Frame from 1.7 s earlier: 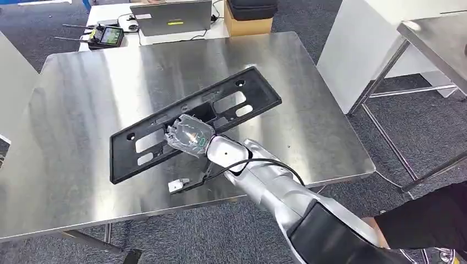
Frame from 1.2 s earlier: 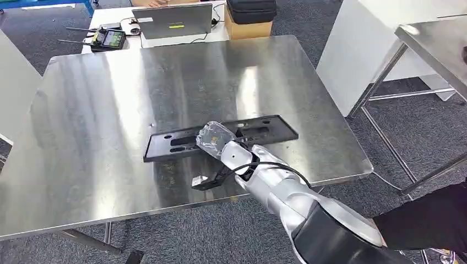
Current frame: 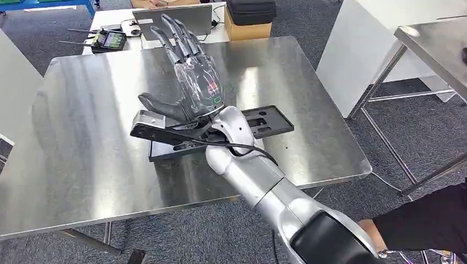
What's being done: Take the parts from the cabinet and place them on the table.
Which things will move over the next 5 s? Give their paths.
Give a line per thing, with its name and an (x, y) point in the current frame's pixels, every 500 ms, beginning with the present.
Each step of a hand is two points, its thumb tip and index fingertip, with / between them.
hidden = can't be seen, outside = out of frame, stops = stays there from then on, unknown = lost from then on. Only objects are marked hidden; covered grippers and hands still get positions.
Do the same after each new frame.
black plastic license plate holder: (223, 133) (224, 133) (223, 135) (216, 133) (222, 122) (223, 110) (227, 97) (237, 84) (236, 72) (236, 60) (236, 50)
gray five-fingered robot hand: (139, 96)/(153, 28) (348, 120)/(303, 32) (449, 226)/(412, 136) (447, 220)/(409, 139) (440, 214)/(403, 137) (436, 209)/(400, 136) (421, 201)/(385, 136) (401, 189)/(364, 134) outside outside outside

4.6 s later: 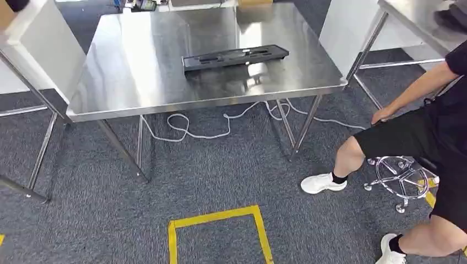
black plastic license plate holder: (236, 58) (236, 48) (231, 37) (233, 31) (228, 23) (230, 14) (232, 10) (207, 9) (158, 13) (105, 19) (44, 31)
human hand on the left: (380, 121)/(372, 125) (374, 113)/(367, 117) (366, 98)/(359, 102) (361, 90)/(355, 94) (353, 78)/(347, 82) (351, 69)/(345, 72) (350, 65)/(344, 68) (330, 57)/(323, 60) (287, 48)/(282, 51) (243, 40)/(238, 43) (197, 40)/(192, 43)
human hand on the right: outside outside outside (451, 160)/(455, 164) (439, 143)/(440, 150) (432, 132)/(429, 138) (428, 127)/(426, 132) (405, 114)/(404, 119) (360, 93)/(361, 98) (314, 75)/(317, 79) (271, 65)/(273, 70)

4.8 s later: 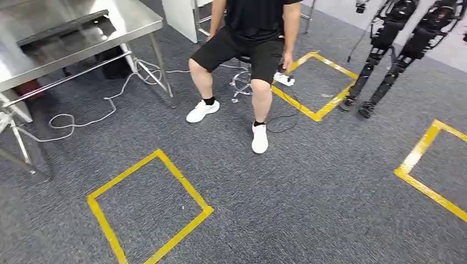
black plastic license plate holder: (63, 29) (16, 34) hidden hidden hidden hidden hidden hidden hidden hidden hidden
human hand on the left: (212, 39)/(207, 42) (175, 41)/(171, 44) (127, 50)/(123, 54) (76, 64)/(72, 68) outside outside outside outside outside outside outside
human hand on the right: (284, 67)/(286, 72) (251, 62)/(253, 66) (207, 63)/(210, 69) (181, 64)/(185, 70) (104, 81)/(109, 88) (70, 94)/(75, 100) outside outside outside outside outside

